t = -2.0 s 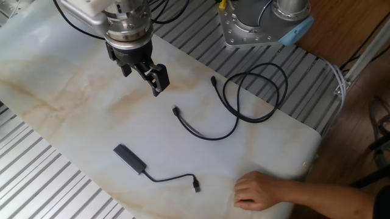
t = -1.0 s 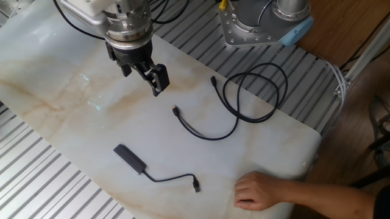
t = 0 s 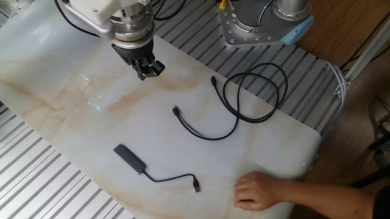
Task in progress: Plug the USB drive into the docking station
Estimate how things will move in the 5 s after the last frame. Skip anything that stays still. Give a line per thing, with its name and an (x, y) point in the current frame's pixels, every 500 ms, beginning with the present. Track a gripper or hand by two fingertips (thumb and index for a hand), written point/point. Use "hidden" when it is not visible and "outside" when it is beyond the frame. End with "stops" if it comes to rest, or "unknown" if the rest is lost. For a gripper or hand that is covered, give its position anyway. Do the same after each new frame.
black USB cable: (238, 102) (238, 102) (238, 102) (238, 102) (238, 102) (238, 102) (238, 102) (238, 102) (240, 102) (246, 102) (249, 102)
human hand: (235, 205)/(235, 197) (235, 205)/(235, 197) (235, 205)/(235, 197) (235, 205)/(235, 197) (235, 205)/(235, 197) (235, 205)/(235, 197) (235, 205)/(235, 197) (233, 204)/(233, 196) (196, 145)/(194, 130) (198, 137)/(193, 135) (202, 137)/(193, 137)
gripper: (144, 75)/(144, 75) (149, 81)/(148, 81) (155, 86)/(155, 85) (157, 86)/(156, 85) (156, 87)/(156, 87) (154, 87)/(153, 87) (147, 83)/(147, 82) (147, 80)/(147, 80) (153, 72)/(152, 72) (164, 88)/(163, 88) (164, 109)/(163, 108)

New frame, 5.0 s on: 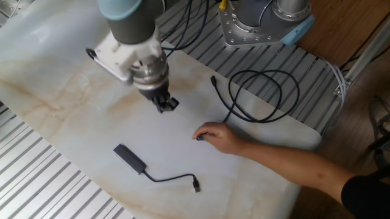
black USB cable: (249, 102) (248, 104) (246, 106) (240, 106) (239, 97) (239, 93) (239, 92) (238, 94) (238, 98) (240, 99) (243, 101)
human hand: (202, 137)/(193, 137) (200, 143)/(194, 144) (199, 148)/(194, 148) (199, 146)/(194, 146) (204, 131)/(199, 132) (207, 122)/(203, 121) (201, 119)/(199, 116) (197, 106)/(193, 103) (200, 107)/(197, 105) (205, 109)/(202, 107) (210, 116)/(205, 115)
gripper: (164, 107)/(164, 107) (164, 116)/(164, 116) (171, 112)/(170, 112) (186, 114)/(186, 114) (174, 118)/(174, 118) (165, 119)/(164, 119) (168, 126)/(160, 120) (164, 132)/(154, 125) (167, 134)/(158, 126) (169, 136)/(160, 128) (169, 136)/(160, 129)

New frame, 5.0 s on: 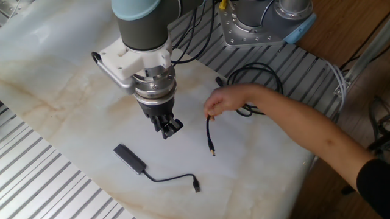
black USB cable: (243, 101) (236, 97) (233, 97) (230, 100) (230, 101) (230, 102) (230, 102) (230, 103) (228, 103) (223, 103) (218, 102)
human hand: (210, 116)/(205, 115) (195, 108)/(192, 105) (190, 112)/(186, 109) (188, 115)/(184, 112) (188, 117)/(184, 113) (186, 117)/(183, 114) (186, 117)/(182, 114) (185, 117)/(181, 114) (182, 120)/(178, 117) (163, 139)/(163, 134) (145, 157)/(147, 151)
gripper: (169, 136)/(160, 129) (168, 136)/(160, 129) (167, 137)/(160, 130) (168, 139)/(161, 132) (169, 140)/(164, 134) (168, 140)/(163, 134) (170, 139)/(165, 133) (168, 138)/(166, 136) (165, 136)/(165, 136) (156, 129)/(155, 128) (135, 125)/(135, 125)

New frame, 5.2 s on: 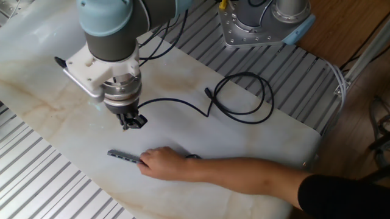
black USB cable: (216, 102) (217, 102) (217, 103) (216, 104) (215, 105) (214, 107) (214, 109) stops
gray USB docking station: (134, 159) (135, 158) (137, 157) (141, 155) stops
human hand: (138, 165)/(141, 158) (138, 164)/(141, 157) (144, 160)/(144, 154) (149, 157)/(147, 150) (151, 156)/(149, 150) stops
gripper: (129, 125)/(128, 124) (130, 129)/(130, 128) (132, 131)/(132, 131) (132, 129)/(132, 128) (133, 130)/(133, 130) (135, 137)/(135, 136) (137, 143)/(137, 143) (139, 145)/(139, 145) (139, 147)/(139, 147) stops

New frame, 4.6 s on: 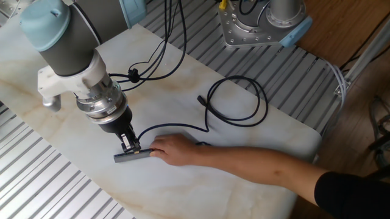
gripper: (138, 148)/(138, 147) (137, 148)/(137, 148) (138, 149)/(138, 148) (138, 149)/(138, 149) (138, 150)/(138, 150) (137, 152)/(137, 152) (136, 153)/(136, 153) (134, 151)/(134, 151) (131, 149)/(131, 149) stops

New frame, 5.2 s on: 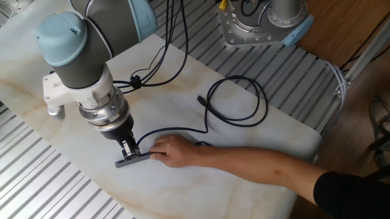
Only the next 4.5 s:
human hand: (150, 156)/(149, 150) (150, 156)/(149, 150) (149, 155)/(148, 148) (149, 156)/(147, 149) (151, 154)/(146, 149) (152, 156)/(147, 153) (163, 161)/(158, 156) (207, 187)/(205, 182) (207, 187)/(205, 183) (209, 191)/(207, 187)
gripper: (130, 150)/(129, 150) (129, 151)/(129, 151) (129, 151)/(129, 151) (128, 151)/(127, 151) (133, 154)/(125, 138) (131, 149)/(122, 135) (124, 123)/(121, 120) (127, 98)/(126, 97) (126, 87)/(126, 87) (125, 87)/(124, 86)

